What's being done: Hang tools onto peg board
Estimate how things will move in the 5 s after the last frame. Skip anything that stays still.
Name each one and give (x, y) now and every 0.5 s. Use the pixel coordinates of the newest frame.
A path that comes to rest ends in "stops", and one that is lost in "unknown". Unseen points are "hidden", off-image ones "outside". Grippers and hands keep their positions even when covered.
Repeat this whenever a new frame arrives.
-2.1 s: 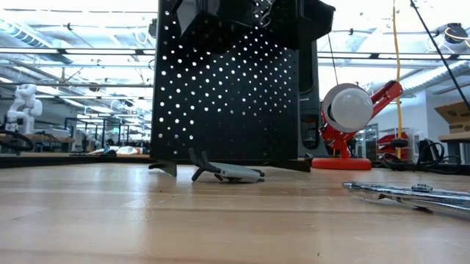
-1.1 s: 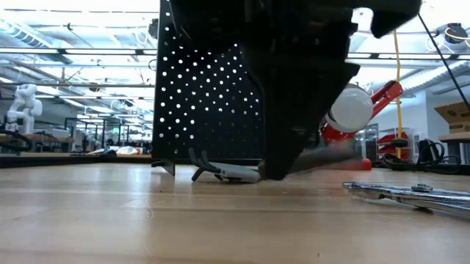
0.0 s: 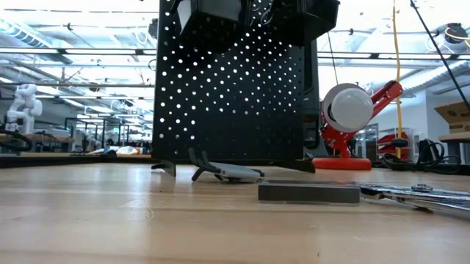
black plastic bin: (214, 21) (214, 21) (214, 20) (213, 18) (210, 16) (208, 14) (208, 13) (208, 14) (209, 14) (206, 11) (202, 7)
black plastic bin: (303, 17) (303, 17) (303, 16) (303, 15) (304, 10) (306, 6) (306, 5) (308, 9) (305, 5) stops

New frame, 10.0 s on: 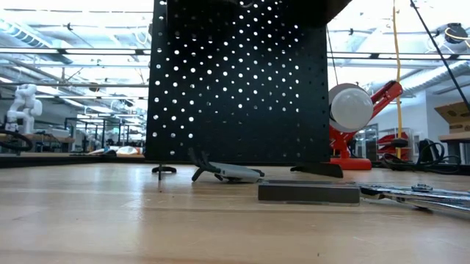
black pegboard: (238, 73) (235, 75) (233, 78) (233, 79) (229, 79) (220, 81) stops
black plastic bin: (203, 6) (208, 11) (214, 18) (216, 20) (216, 23) (211, 28) stops
black plastic bin: (314, 1) (308, 6) (305, 15) (304, 19) (299, 22) (285, 32) (282, 34) (287, 31) stops

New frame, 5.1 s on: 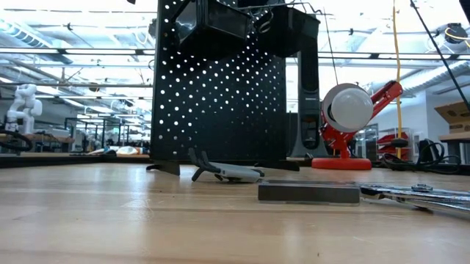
black pegboard: (220, 81) (221, 81) (221, 81) (222, 80) (223, 80) (223, 80) (223, 80) (227, 79) (230, 78) (233, 77) (236, 76)
black plastic bin: (211, 28) (212, 26) (212, 23) (212, 23) (211, 23) (212, 24) (212, 24) (213, 23) (212, 20) (211, 17) (211, 14)
black plastic bin: (287, 31) (287, 24) (286, 18) (289, 22) (292, 26) (292, 26) (292, 26) (298, 22) (303, 17) (307, 12) (310, 9)

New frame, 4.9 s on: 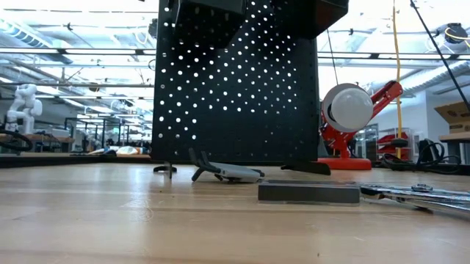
black pegboard: (236, 76) (237, 76) (237, 76) (236, 76) (228, 76) (223, 76) (222, 76) (219, 76) (195, 76) (187, 76) (184, 76)
black plastic bin: (210, 14) (212, 13) (214, 12) (212, 13) (200, 14) (193, 15) (194, 14) (188, 13) (153, 10) (143, 10) (141, 11)
black plastic bin: (310, 9) (312, 9) (313, 9) (311, 9) (303, 9) (297, 10) (297, 10) (294, 9) (268, 7) (259, 7) (255, 9)

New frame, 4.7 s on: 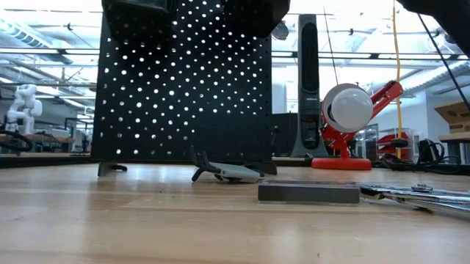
black pegboard: (184, 76) (184, 76) (184, 76) (181, 75) (178, 71) (165, 68) (163, 68) (167, 71) (170, 73) (173, 75) (174, 76)
black plastic bin: (140, 10) (142, 12) (143, 12) (145, 11) (140, 7) (128, 5) (128, 6) (131, 10) (136, 14) (141, 17) (141, 18)
black plastic bin: (256, 7) (255, 10) (254, 11) (253, 12) (251, 12) (242, 12) (240, 14) (240, 17) (242, 19) stops

